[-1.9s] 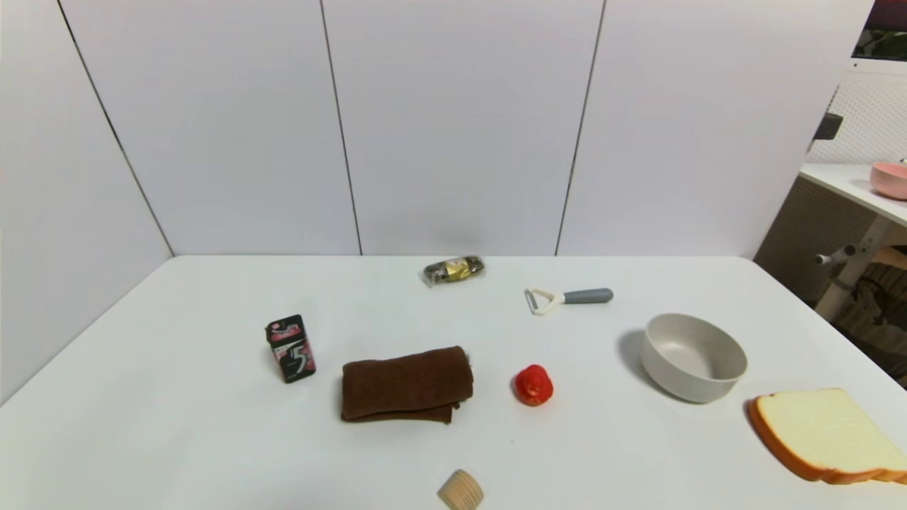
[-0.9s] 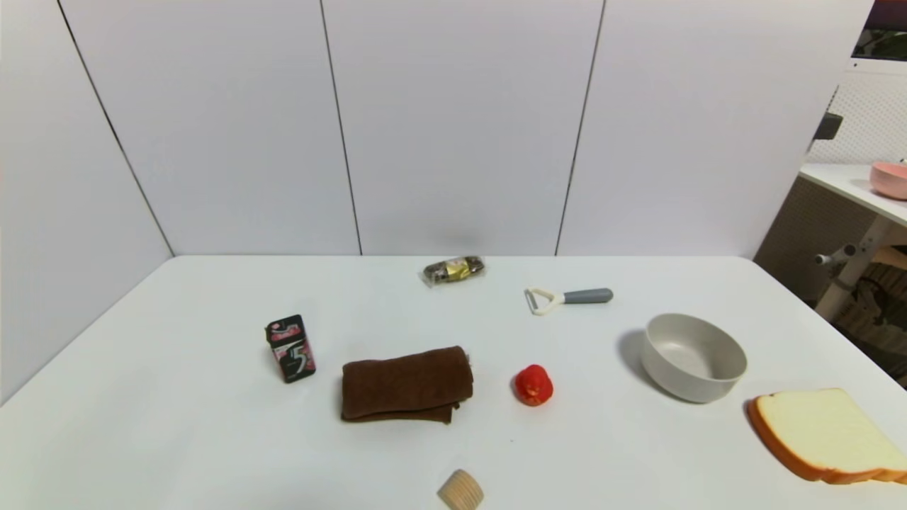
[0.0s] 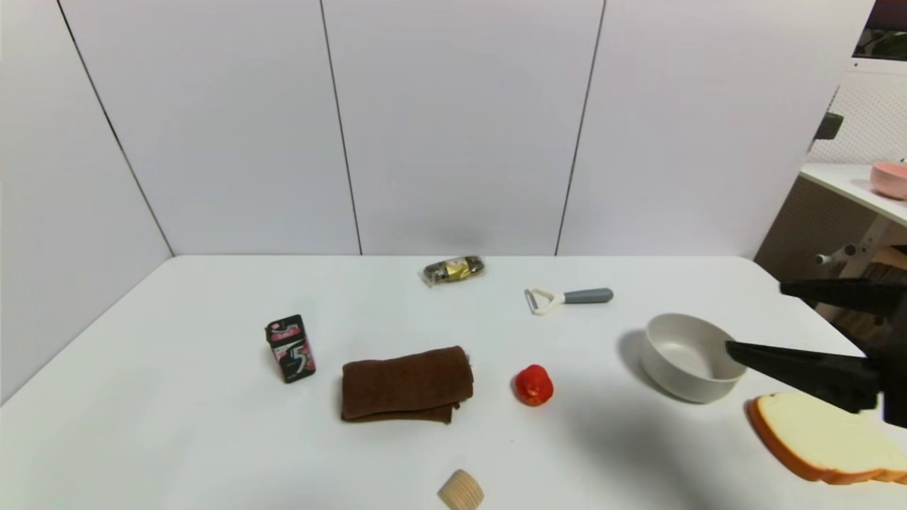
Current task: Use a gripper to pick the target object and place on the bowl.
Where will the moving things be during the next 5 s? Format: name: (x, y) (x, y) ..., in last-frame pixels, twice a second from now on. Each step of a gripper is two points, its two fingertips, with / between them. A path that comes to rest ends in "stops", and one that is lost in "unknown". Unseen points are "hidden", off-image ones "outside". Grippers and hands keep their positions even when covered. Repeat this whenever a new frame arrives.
robot's right gripper: (737, 345)/(788, 290) (556, 298)/(594, 252) (467, 334)/(487, 277) (432, 398)/(431, 323) (416, 406)/(417, 335) (398, 417)/(402, 348) (397, 423)/(400, 355) (394, 427)/(397, 358) (394, 423)/(397, 355) (391, 410)/(396, 342) (396, 417)/(398, 348)

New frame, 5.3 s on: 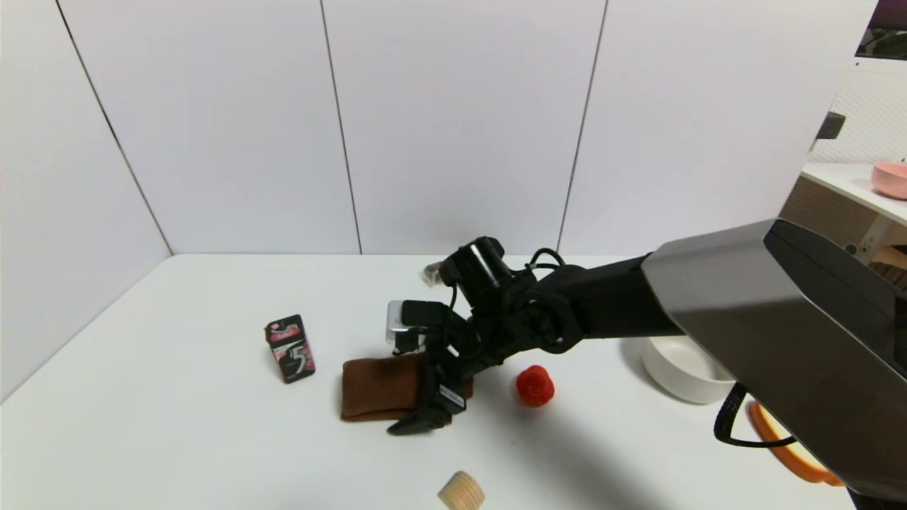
folded brown cloth: (407, 385) (407, 385) (408, 383) (424, 367) (466, 324) (576, 248) (728, 246) (779, 285) (751, 314) (733, 322) (724, 326)
robot's right gripper: (396, 421)/(399, 352) (397, 419)/(399, 353) (398, 392)/(399, 373) (401, 380)/(401, 367) (458, 331)/(459, 318) (565, 257)/(565, 245) (717, 254)/(714, 239) (771, 290)/(764, 275) (751, 319)/(742, 306) (726, 328)/(716, 315) (730, 334)/(719, 322)

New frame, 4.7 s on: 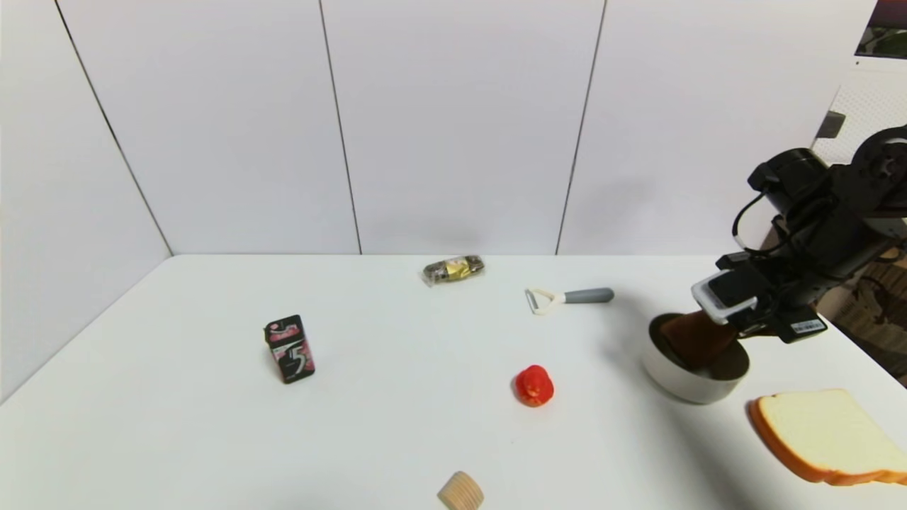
robot's right gripper: (729, 330)/(719, 318) (727, 335)/(717, 323) (733, 343)/(707, 316) (749, 349)/(703, 300) (757, 326)/(704, 264) (796, 308)/(764, 215) (881, 344)/outside outside outside stops

